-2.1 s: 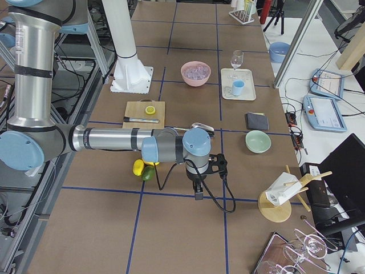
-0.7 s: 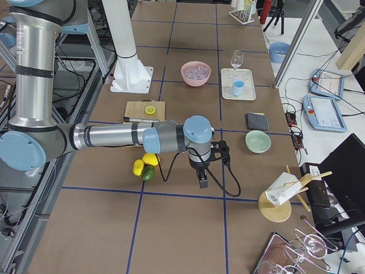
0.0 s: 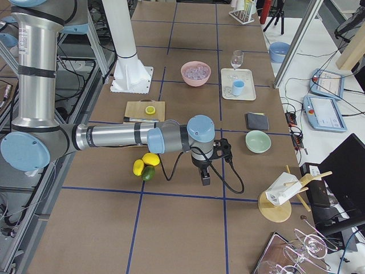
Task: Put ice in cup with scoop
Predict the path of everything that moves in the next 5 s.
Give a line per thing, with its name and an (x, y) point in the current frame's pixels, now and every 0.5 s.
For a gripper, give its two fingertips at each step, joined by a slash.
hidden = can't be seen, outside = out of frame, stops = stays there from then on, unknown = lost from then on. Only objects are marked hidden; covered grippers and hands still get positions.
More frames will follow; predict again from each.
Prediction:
robot's left gripper: outside/(216, 0) (219, 16)/(210, 19) (213, 39)/(202, 41) (204, 57)/(192, 58) (203, 64)/(191, 64) (203, 65)/(191, 66) (202, 67)/(191, 68) stops
robot's right gripper: (200, 162)/(205, 181) (201, 161)/(207, 179) (202, 160)/(207, 178) (202, 159)/(207, 178) (202, 159)/(207, 177) (202, 158)/(207, 177) (201, 157)/(207, 176) (201, 140)/(204, 158) (198, 122)/(199, 137) (187, 120)/(187, 134) (181, 121)/(180, 134)

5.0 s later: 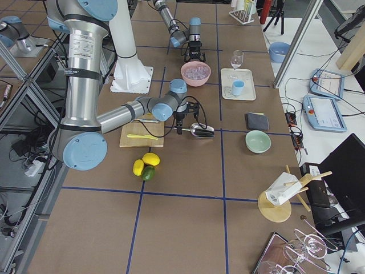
metal scoop: (198, 130) (198, 129) (198, 128) (199, 125) (200, 114) (202, 98) (198, 85) (192, 74) (190, 71) (189, 71) (187, 70)
robot's right gripper: (181, 121)/(180, 134) (179, 124)/(179, 135) (179, 129)/(179, 132) (179, 126)/(179, 128) (181, 119)/(182, 121) (189, 109)/(192, 111) (190, 90)/(193, 91) (182, 77)/(185, 78) (179, 72)/(182, 73) (177, 70)/(180, 71) (176, 71)/(179, 72)

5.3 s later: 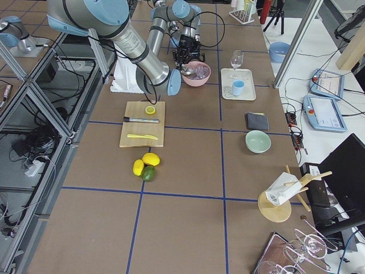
metal scoop: (186, 70) (189, 71) (192, 71) (193, 72) (193, 72) (192, 72) (195, 71) (199, 69) (203, 66) (211, 70) (219, 74)
robot's right gripper: (177, 70)/(180, 71) (180, 72)/(183, 73) (182, 74)/(184, 75) (182, 79)/(185, 79) (182, 84)/(185, 85) (181, 86)/(183, 87) (180, 82)/(183, 83) (184, 79)/(186, 80) (189, 79)/(192, 80) (197, 81)/(199, 82) (205, 82)/(207, 83)

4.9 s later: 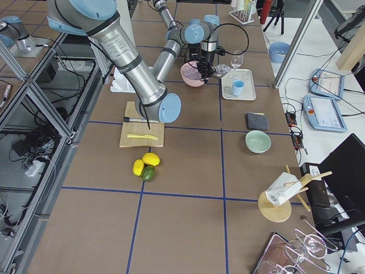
metal scoop: (218, 73) (223, 77) (228, 81) (228, 80) (229, 79) (229, 79) (229, 78) (229, 78) (229, 78) (229, 79) (228, 83)
robot's right gripper: (203, 82)/(205, 83) (210, 85)/(212, 86) (212, 87)/(215, 89) (213, 85)/(215, 86) (214, 82)/(217, 83) stops

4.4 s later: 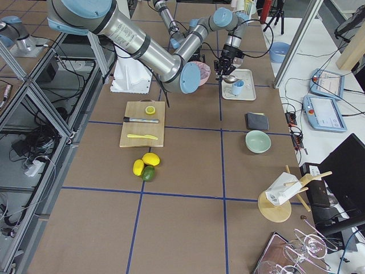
metal scoop: (229, 78) (228, 82) (225, 90) (215, 104) (205, 118) (197, 127) (192, 131) (193, 131) (193, 131) (193, 131) hidden
robot's left gripper: (201, 70)/(189, 70) (201, 70)/(189, 70) (201, 70)/(189, 70) (201, 70)/(189, 70) (201, 70)/(189, 70) (200, 71)/(188, 71) (200, 71)/(188, 71) (200, 71)/(188, 72) (200, 71)/(188, 72) (202, 68)/(191, 69) (214, 55)/(203, 57)
robot's right gripper: (217, 81)/(220, 82) (216, 80)/(219, 81) (206, 92)/(208, 94) (190, 104)/(191, 107) (183, 121)/(184, 124) (174, 127)/(174, 130) (171, 130)/(171, 133) (173, 129)/(172, 132) (177, 120)/(176, 131) (193, 117)/(194, 130) (200, 139)/(205, 153)

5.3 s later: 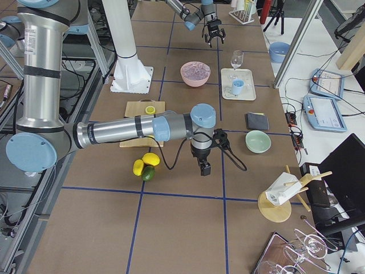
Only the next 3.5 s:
robot's left gripper: (222, 44)/(212, 48) (230, 19)/(222, 23) outside/(224, 1) outside outside stops
robot's right gripper: (196, 156)/(203, 173) (185, 172)/(191, 191) stops

